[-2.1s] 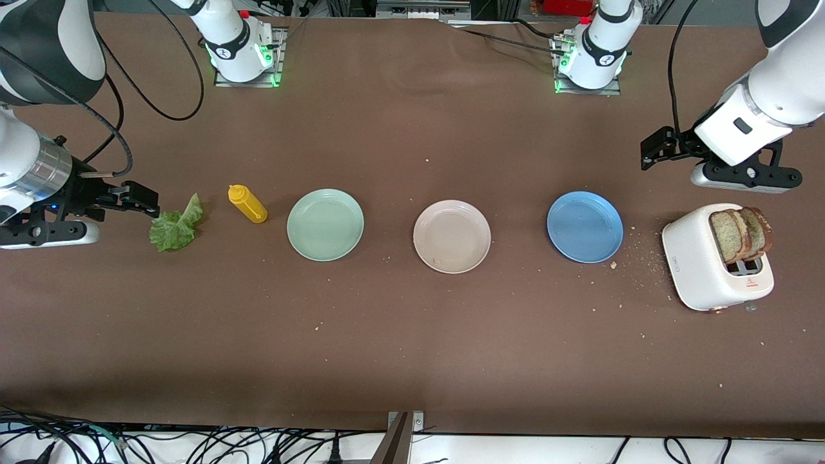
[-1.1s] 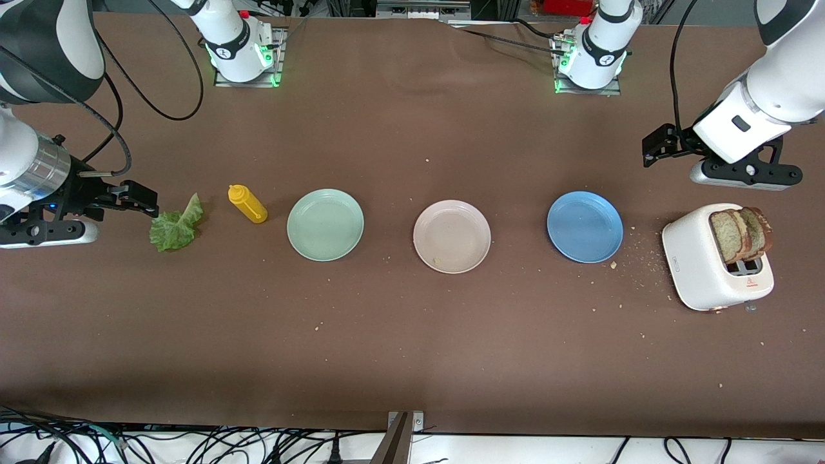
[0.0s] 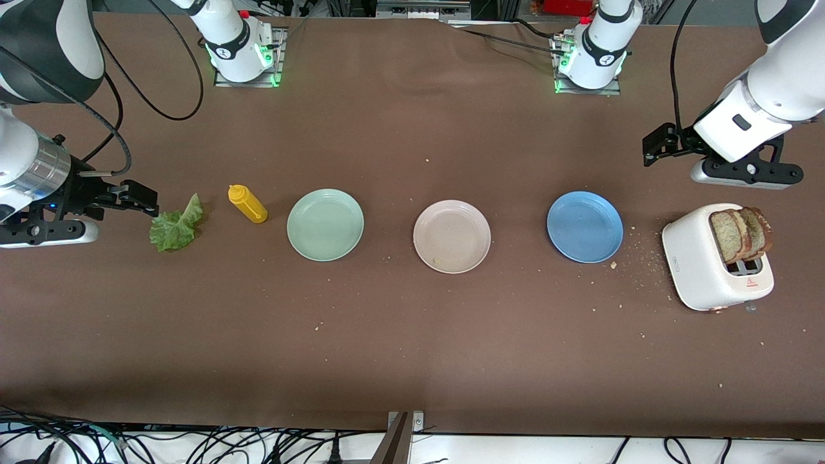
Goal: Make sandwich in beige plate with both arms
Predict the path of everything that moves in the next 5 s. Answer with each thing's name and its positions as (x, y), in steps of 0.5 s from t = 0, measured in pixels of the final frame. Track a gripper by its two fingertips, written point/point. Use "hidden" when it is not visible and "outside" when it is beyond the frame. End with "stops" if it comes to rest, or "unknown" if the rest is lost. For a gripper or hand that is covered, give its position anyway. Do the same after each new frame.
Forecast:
robot's left gripper: (646, 161)/(698, 166) (647, 161)/(698, 166) (647, 161)/(698, 166) (647, 161)/(698, 166) (647, 161)/(698, 166) (647, 161)/(698, 166) (646, 161)/(698, 166) (647, 161)/(698, 166) (647, 160)/(698, 166) (647, 159)/(698, 164) (656, 183)/(706, 187)

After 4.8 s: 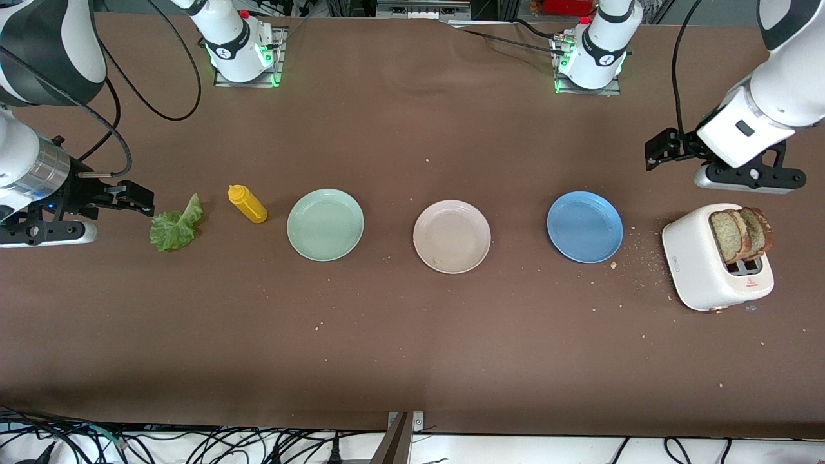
bread slice: (730, 237) (730, 237) (730, 237) (730, 237) (730, 237) (730, 237) (730, 237) (741, 221) (679, 211) (575, 205) (503, 215)
robot's left gripper: (649, 167)/(700, 171) (679, 218)/(725, 218) (715, 253)/(760, 252) (734, 250)/(778, 247) (714, 248)/(754, 241) (715, 239)/(745, 234) (724, 229)/(729, 228) (750, 209)/(754, 209) (688, 195)/(692, 196) (576, 189)/(579, 190) (510, 212)/(512, 213)

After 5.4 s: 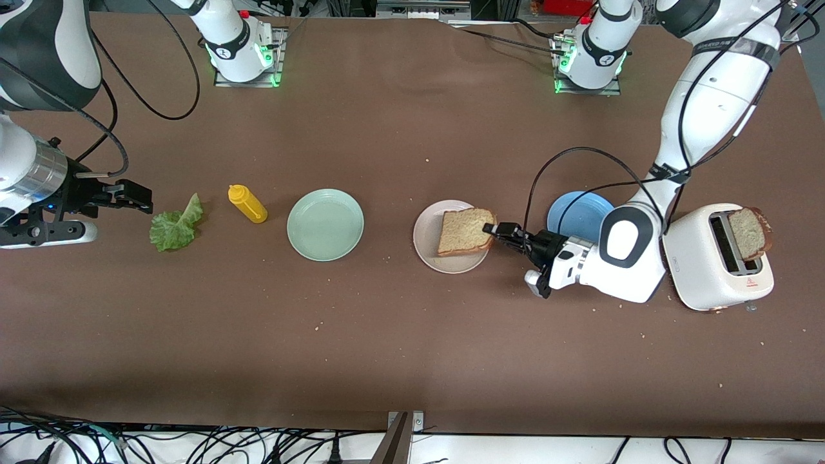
robot's left gripper: (483, 227)/(483, 229) (471, 232)/(472, 234) (468, 227)/(473, 237) (458, 223)/(468, 243) (472, 225)/(485, 249) (487, 223)/(506, 248) (527, 213)/(556, 237) (584, 197)/(627, 214) (656, 179)/(709, 189) (677, 146)/(730, 152) (670, 141)/(722, 148)
robot's right gripper: (97, 213)/(147, 209) (97, 213)/(147, 209) (97, 213)/(147, 209) (98, 213)/(147, 209) (98, 213)/(147, 209) (98, 213)/(147, 209) (99, 216)/(148, 208) (107, 229)/(141, 201) (145, 229)/(158, 190) (180, 218)/(183, 180) (211, 219)/(210, 184)

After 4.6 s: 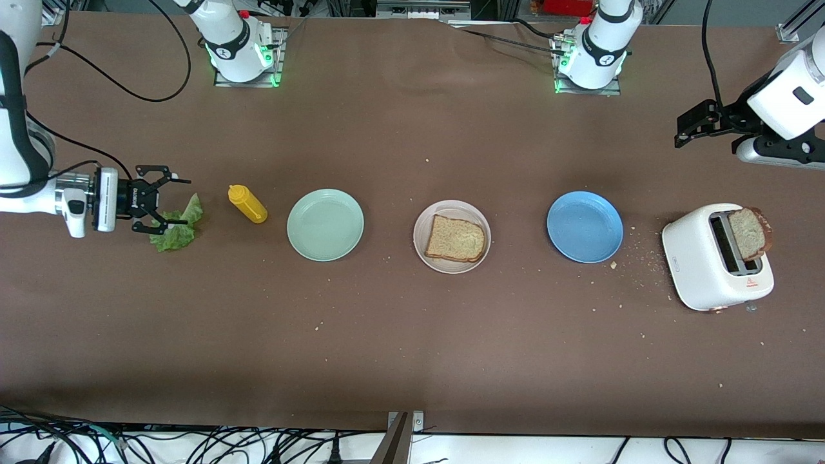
yellow mustard bottle: (247, 204) (247, 204) (247, 204) (247, 204) (246, 218) (251, 235) (262, 249) (273, 263) (322, 254) (352, 237) (373, 224)
robot's left gripper: (677, 143)/(730, 149) (670, 139)/(723, 146) (672, 138)/(726, 145) (679, 137)/(732, 143) (676, 132)/(729, 138) (674, 124)/(726, 130) (672, 122)/(724, 128) (676, 113)/(729, 119) (646, 110)/(699, 113) (658, 117)/(711, 118) (660, 124)/(712, 124)
robot's right gripper: (188, 219)/(190, 182) (218, 217)/(216, 183) (234, 216)/(231, 183) (247, 221)/(245, 188) (252, 218)/(252, 205) (240, 246)/(240, 241) (244, 259)/(244, 257) (266, 264)/(266, 261) (304, 256)/(304, 253) (343, 238)/(344, 236) (367, 221)/(367, 220)

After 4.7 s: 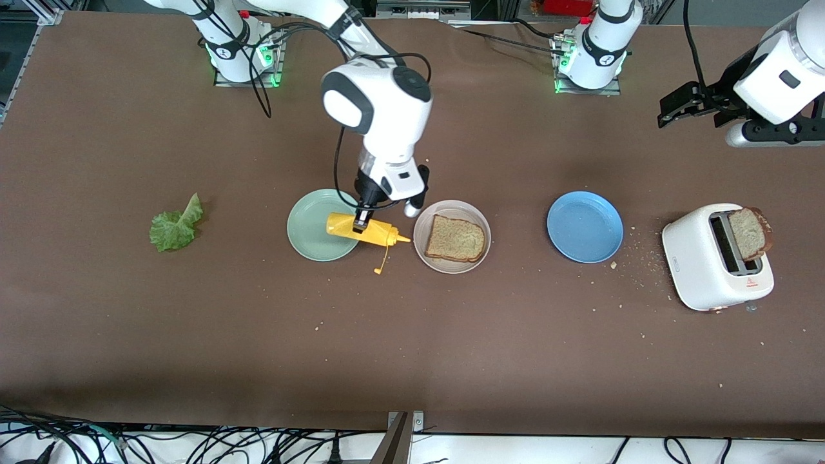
bread slice: (750, 235) (750, 235) (750, 235) (750, 235) (750, 235) (750, 235) (750, 235) (750, 235) (749, 235) (748, 232) (738, 215)
yellow mustard bottle: (365, 229) (379, 220) (389, 214) (384, 216) (346, 226) (281, 234) (217, 230) (229, 214) (240, 207) (244, 207) (247, 210)
robot's left gripper: (660, 122)/(712, 122) (661, 124)/(712, 124) (665, 125)/(717, 124) (667, 126)/(718, 125) (670, 140)/(720, 137) (706, 196)/(758, 192) (732, 219)/(778, 211) (748, 234)/(789, 226) (739, 238)/(765, 233) (746, 226)/(750, 225) (767, 196)/(771, 196)
robot's right gripper: (355, 230)/(356, 229) (372, 217)/(372, 216) (381, 213)/(381, 212) (383, 216)/(383, 215) (334, 226)/(335, 224) (259, 233)/(260, 230) (213, 227)/(214, 224) (233, 213)/(233, 210) (246, 204)/(246, 202) (248, 206)/(248, 204) (251, 209)/(251, 207)

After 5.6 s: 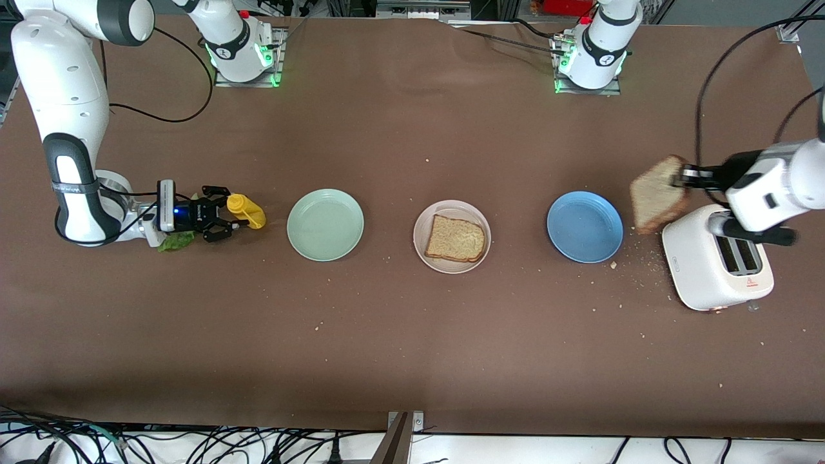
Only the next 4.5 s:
bread slice: (660, 195) (549, 202) (474, 222) (466, 233) (506, 219) (548, 204) (591, 189) stops
robot's left gripper: (673, 180)/(676, 181) (561, 191)/(564, 193) (491, 218)/(492, 219) (482, 229)/(483, 230) (515, 215)/(516, 217) (575, 184)/(578, 186) (607, 176)/(610, 177) stops
robot's right gripper: (249, 218)/(247, 197) (213, 236)/(211, 202) (135, 243)/(137, 205) (31, 212)/(52, 177) (33, 212)/(77, 193) (93, 232)/(131, 221) (121, 231)/(157, 222) (150, 226)/(183, 219) (165, 223)/(190, 219) (173, 227)/(180, 225)

